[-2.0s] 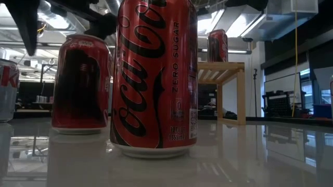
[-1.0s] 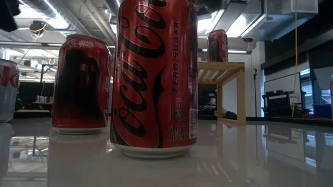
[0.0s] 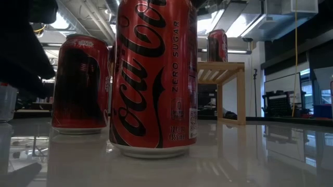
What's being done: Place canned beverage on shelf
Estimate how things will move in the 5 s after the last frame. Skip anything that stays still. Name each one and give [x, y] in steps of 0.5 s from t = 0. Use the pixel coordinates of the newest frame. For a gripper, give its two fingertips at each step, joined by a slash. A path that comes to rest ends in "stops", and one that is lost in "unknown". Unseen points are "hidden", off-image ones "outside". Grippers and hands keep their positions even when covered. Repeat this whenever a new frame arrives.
red Coca-Cola Original can: [81, 85] [77, 84] [73, 82] [73, 82] [74, 82] [73, 82] [91, 38] [166, 3] [229, 13] [228, 36] [225, 41]
robot's left gripper: [48, 99]/[53, 80] [46, 98]/[53, 89] [42, 99]/[50, 92] [21, 76]/[16, 53] [22, 76]/[17, 53] [23, 76]/[18, 53] [23, 73]/[17, 48] [30, 56]/[20, 24] [30, 56]/[21, 23] [36, 57]/[32, 24] [40, 57]/[37, 26]
robot's right gripper: [112, 58]/[120, 63] [108, 54]/[115, 62] [119, 50]/[124, 59] outside/[105, 30] [66, 19]/[91, 52] [68, 42]/[92, 64] [82, 27]/[99, 47] outside outside/[231, 0] [223, 20]/[226, 29] [218, 26]/[222, 34]

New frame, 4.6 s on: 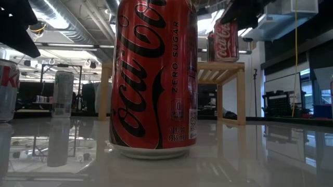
robot's left gripper: [38, 57]/[34, 25] [40, 57]/[37, 26] [40, 56]/[37, 23] [40, 55]/[38, 20] [75, 38]/outside [115, 43]/[121, 4] [162, 41]/[174, 16] [173, 70]/[188, 56] [173, 91]/[188, 83] [190, 49]/[202, 33] [183, 15]/outside
robot's right gripper: [221, 24]/[225, 32] [218, 27]/[221, 35] [216, 29]/[221, 38] [220, 9]/[225, 20] outside outside/[224, 3] outside/[251, 26] [287, 19]/[266, 39] [298, 24]/[273, 42] [306, 20]/[279, 39] [297, 6]/[277, 26]

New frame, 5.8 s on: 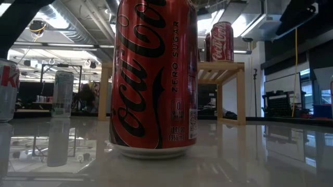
robot's left gripper: [188, 44]/[194, 35] [189, 47]/[195, 37] [193, 47]/[198, 38] [194, 46]/[201, 35] [184, 18]/[191, 1] outside outside outside outside [137, 36]/outside [133, 53]/outside
robot's right gripper: [280, 22]/[277, 34] [280, 22]/[277, 34] [280, 22]/[277, 34] [280, 22]/[277, 34] [284, 23]/[280, 35] [281, 11]/[273, 28] outside/[261, 21] outside/[252, 15] outside/[253, 17] outside/[259, 24] outside/[260, 24]

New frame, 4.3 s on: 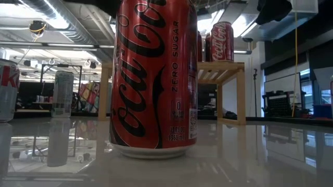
red Coca-Cola Zero can with black lettering: [155, 74] [155, 74] [154, 74] [153, 77] [155, 71] [173, 26] [183, 14] [190, 25] [198, 38] [197, 40] [196, 41]
robot's left gripper: [134, 27]/outside [135, 46]/outside [135, 51]/[180, 0] [139, 89]/[182, 54] [165, 88]/[198, 68] [185, 29]/outside [192, 1]/outside [190, 28]/[204, 19] [198, 40]/[212, 32] [196, 42]/[211, 34] [195, 42]/[211, 34]
robot's right gripper: outside/[259, 23] outside/[259, 24] outside/[259, 24] outside/[260, 24] outside/[261, 24] outside/[263, 7] outside/[268, 9] [281, 2]/[269, 20] [279, 4]/[268, 21] stops

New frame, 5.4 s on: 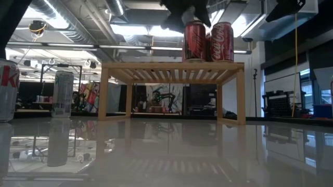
silver Diet Coke can: [2, 91] [2, 91] [2, 91] [2, 91] [2, 91] [2, 91] [2, 91] [3, 91] [41, 56] [90, 16] [120, 6]
robot's left gripper: [193, 35]/[210, 25] [180, 8]/outside [126, 7]/outside outside [43, 5]/outside [16, 40]/[15, 28] [4, 61]/[6, 58] outside [39, 58]/[38, 51] outside outside
robot's right gripper: [277, 3]/[267, 20] [277, 3]/[268, 20] [278, 3]/[267, 20] [274, 0]/[265, 18] outside/[261, 14] outside/[264, 15] outside/[264, 16] outside/[263, 16] outside/[264, 16] outside/[270, 16] outside/[276, 17]

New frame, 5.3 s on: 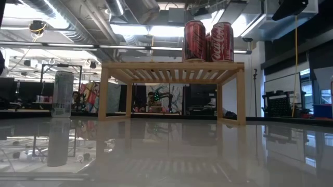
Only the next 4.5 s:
silver Diet Coke can: [139, 0] [142, 1] [134, 36] [125, 66] [129, 87] [136, 88] stops
robot's left gripper: outside outside [135, 32]/[140, 19] [112, 56]/[109, 46] [125, 68]/[127, 62] [132, 70]/[136, 63] [134, 71]/[138, 63] [139, 51]/[144, 37] [124, 33]/[134, 10] [122, 42]/[135, 20]
robot's right gripper: outside/[275, 19] outside/[286, 20] outside/[292, 18] outside/[288, 19] outside/[286, 19] stops

